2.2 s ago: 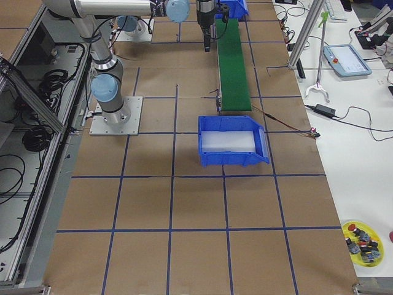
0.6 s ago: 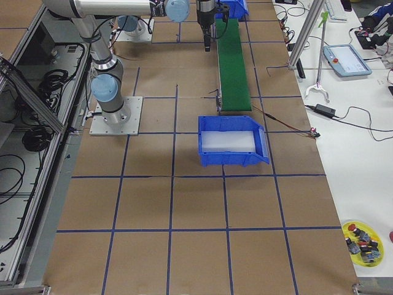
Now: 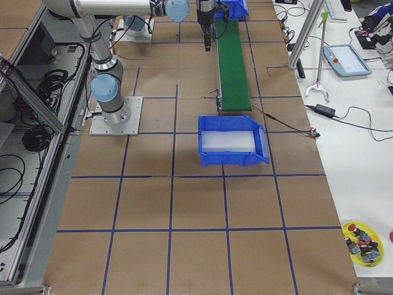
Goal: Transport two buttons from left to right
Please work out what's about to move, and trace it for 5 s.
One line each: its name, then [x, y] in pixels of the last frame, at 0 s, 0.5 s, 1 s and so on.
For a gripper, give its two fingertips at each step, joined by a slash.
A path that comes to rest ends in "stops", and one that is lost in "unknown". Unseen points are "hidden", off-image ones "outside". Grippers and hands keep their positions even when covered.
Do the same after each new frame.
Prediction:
robot's left gripper: outside outside outside outside/[213, 4] [211, 5]/[212, 11] [211, 8]/[212, 11] [214, 4]/[214, 7] outside outside outside [223, 9]/[224, 12]

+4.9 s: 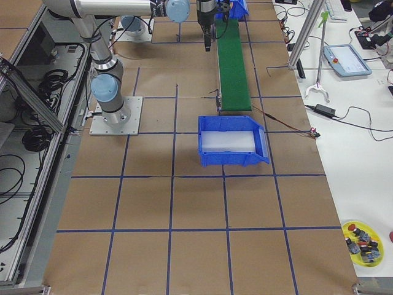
yellow push button: hidden hidden [222, 25] [223, 26] [223, 28] [224, 30] [224, 33] [225, 35] [225, 37] [225, 40] [225, 42]
robot's left gripper: [224, 6]/[225, 9] [222, 18]/[223, 21] [220, 23]/[222, 27] [223, 15]/[226, 23] outside/[230, 5] outside outside outside outside outside/[228, 3] [226, 3]/[226, 9]

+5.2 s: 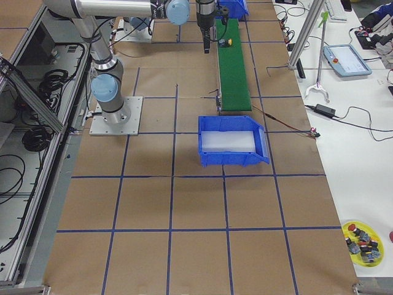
yellow push button: [225, 42] [226, 45] [226, 47] [226, 50] [226, 52] [227, 55] [227, 57] [227, 60] [227, 63] [228, 66] [228, 69]
robot's left gripper: [225, 4]/[226, 10] [226, 5]/[226, 9] [227, 2]/[227, 4] outside outside outside/[232, 2] [229, 15]/[231, 18] [227, 23]/[229, 26] [228, 14]/[232, 21] outside/[225, 5] outside
robot's right gripper: [206, 41]/[207, 53] [206, 41]/[207, 53] [207, 41]/[207, 53] [207, 41]/[207, 53] [207, 41]/[207, 53] [207, 42]/[207, 54] [206, 42]/[207, 54] [206, 42]/[207, 54] [206, 42]/[207, 54] [209, 43]/[209, 55] [226, 50]/[227, 62]

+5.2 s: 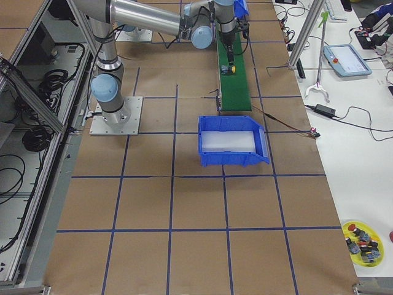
yellow push button: [228, 69] [228, 72] [229, 75] [229, 79] [231, 81] [237, 80] [240, 85] [235, 106] [229, 127] [224, 140] [220, 141]
robot's right gripper: [230, 53]/[232, 65] [233, 64]/[234, 76] [233, 67]/[234, 79] [230, 73]/[230, 84] [227, 78]/[227, 88] [229, 78]/[229, 83] [240, 85]/[242, 91] [237, 118]/[239, 126] [226, 138]/[228, 146] [218, 138]/[220, 145] [214, 139]/[216, 146]

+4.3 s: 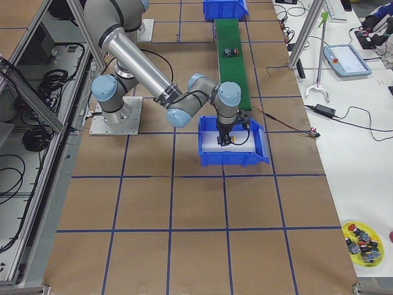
yellow push button: [226, 140] [222, 141] [217, 142] stops
red push button: [231, 52] [231, 55] [232, 57] [232, 60] [232, 62] [232, 65] [233, 67] [233, 70] [233, 73] [234, 76] [234, 78]
robot's right gripper: [221, 138]/[223, 145] [216, 139]/[217, 146] [214, 139]/[215, 146] [214, 134]/[217, 149] [225, 126]/[228, 141] [239, 93]/[241, 108] [242, 54]/[243, 66] [237, 50]/[238, 61] [235, 61]/[237, 72] [230, 69]/[231, 80] [231, 74]/[232, 84]

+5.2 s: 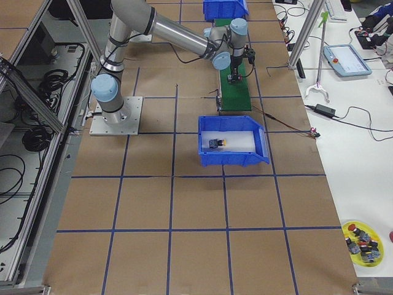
red push button: [235, 79] [242, 85] [249, 91] [251, 115] [251, 134] [246, 138] [240, 141] stops
robot's right gripper: [232, 76]/[233, 84] [237, 77]/[238, 82] [246, 89]/[247, 96] [250, 118]/[252, 126] [248, 132]/[250, 140] [242, 137]/[244, 144] [237, 139]/[239, 146] [238, 135]/[240, 148] [248, 126]/[251, 142] [247, 88]/[249, 102] [228, 52]/[228, 66]

